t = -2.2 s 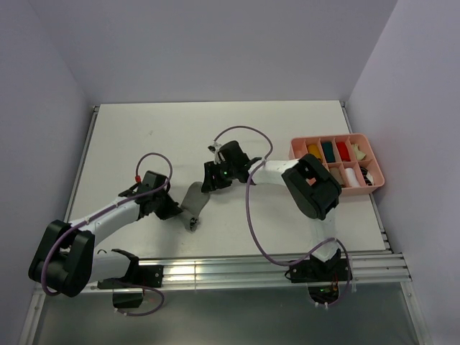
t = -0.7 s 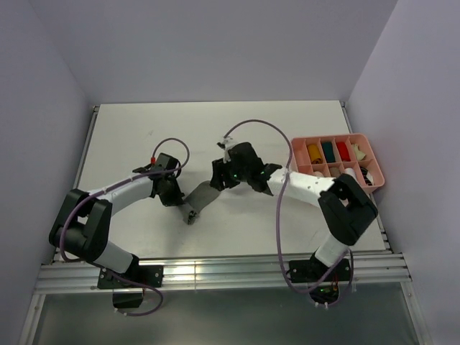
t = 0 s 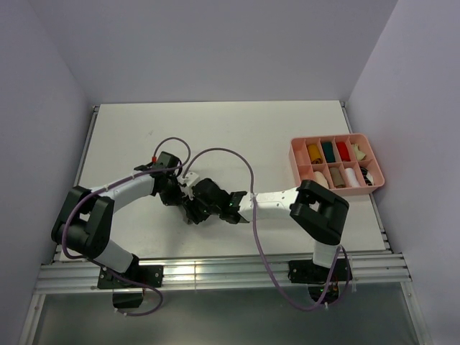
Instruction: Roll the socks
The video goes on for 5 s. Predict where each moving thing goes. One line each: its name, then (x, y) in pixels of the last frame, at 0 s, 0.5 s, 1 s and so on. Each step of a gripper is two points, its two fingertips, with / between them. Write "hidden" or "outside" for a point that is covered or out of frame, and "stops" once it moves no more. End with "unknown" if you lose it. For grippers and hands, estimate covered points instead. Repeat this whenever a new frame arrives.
robot's left gripper: (182, 204)/(182, 204) (178, 207)/(186, 202) (174, 211)/(183, 202) (180, 209)/(186, 202) (182, 205)/(185, 201) (180, 203)/(184, 199) (181, 203)/(185, 199) (181, 203)/(186, 199) (178, 201)/(189, 192) (174, 200)/(183, 189) (180, 203)/(186, 195)
robot's right gripper: (188, 215)/(195, 207) (189, 214)/(189, 214) (191, 211)/(191, 211) (193, 209)/(193, 209) (195, 201)/(203, 197) (185, 213)/(195, 199) (182, 217)/(190, 202) (187, 208)/(189, 203) (188, 203)/(189, 202) stops

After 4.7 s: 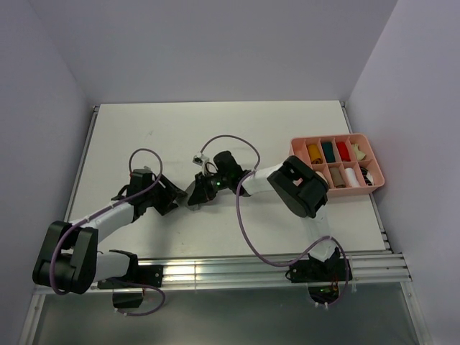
grey sock: (195, 194) (195, 194) (195, 194) hidden hidden hidden (199, 197) (199, 199) (201, 200) (203, 200) (205, 198)
robot's left gripper: (177, 204)/(186, 193) (182, 201)/(187, 196) (183, 200)/(188, 195) (183, 200)/(189, 195) (184, 200)/(190, 195) (181, 200)/(191, 192) (176, 201)/(186, 191) (182, 206)/(190, 197) (190, 203)/(195, 198) (192, 202)/(199, 197) (192, 201)/(199, 196)
robot's right gripper: (189, 204)/(190, 203) (191, 202)/(193, 201) (196, 193)/(206, 187) (188, 207)/(197, 196) (189, 208)/(198, 197) (190, 204)/(192, 201) (194, 206)/(196, 204) (193, 209)/(195, 209) (196, 207)/(202, 206) (193, 207)/(204, 197) (193, 214)/(203, 203)

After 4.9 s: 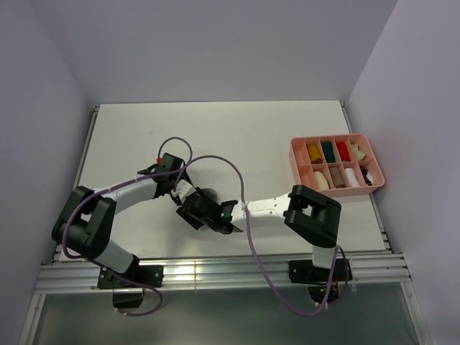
robot's left gripper: (192, 201)/(199, 196) (192, 199)/(200, 195) (193, 199)/(200, 195) (190, 202)/(202, 195) (183, 198)/(194, 189) (184, 207)/(193, 197) (191, 202)/(199, 194) (193, 200)/(202, 193) (195, 199)/(204, 193) (195, 199)/(204, 193) (195, 198)/(207, 190)
robot's right gripper: (192, 215)/(202, 204) (196, 210)/(206, 199) (199, 212)/(208, 200) (203, 205)/(203, 204) (200, 207)/(201, 205) (199, 208)/(200, 207) (201, 207)/(208, 204) (196, 209)/(206, 197) (195, 209)/(204, 195) (202, 200)/(205, 196) (205, 200)/(208, 196)

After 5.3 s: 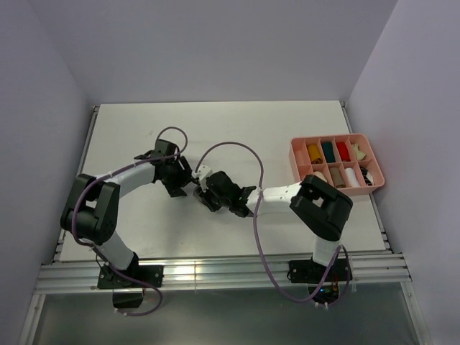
grey sock: (201, 196) (233, 177) hidden hidden hidden (301, 177) stops
robot's left gripper: (186, 193)/(199, 184) (160, 163)/(174, 153) (138, 163)/(154, 154) (140, 175)/(158, 169) (141, 176)/(159, 170) (141, 176)/(159, 170) (143, 177)/(161, 171) (126, 142)/(146, 134) (47, 133)/(79, 115) (25, 144)/(57, 122) unknown
robot's right gripper: (205, 202)/(208, 198) (235, 183)/(240, 180) (309, 160)/(316, 160) (307, 178)/(313, 178) (303, 180)/(308, 180) (297, 177)/(308, 177) (301, 172)/(314, 174) (341, 126)/(367, 136) (420, 160)/(458, 181) (425, 167)/outside unknown

